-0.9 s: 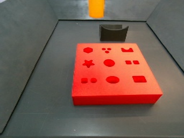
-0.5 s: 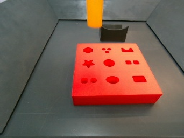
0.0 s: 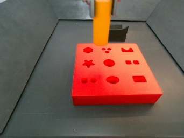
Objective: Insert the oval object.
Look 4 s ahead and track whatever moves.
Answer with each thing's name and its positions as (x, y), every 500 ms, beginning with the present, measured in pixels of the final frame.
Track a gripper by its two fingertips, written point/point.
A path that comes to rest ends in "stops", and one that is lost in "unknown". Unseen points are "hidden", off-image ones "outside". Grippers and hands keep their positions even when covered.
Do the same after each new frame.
orange oval peg: (102, 21) (112, 32) (122, 43) (121, 50) (121, 57) (119, 63) (117, 66) (114, 72) (114, 79)
robot gripper: (93, 17)/(112, 15) (104, 29)/(122, 26) (115, 40)/(133, 36) (115, 48)/(132, 44) (115, 55)/(131, 52) (115, 62)/(130, 58) (112, 65)/(127, 61) (109, 71)/(124, 67) (110, 78)/(123, 75)

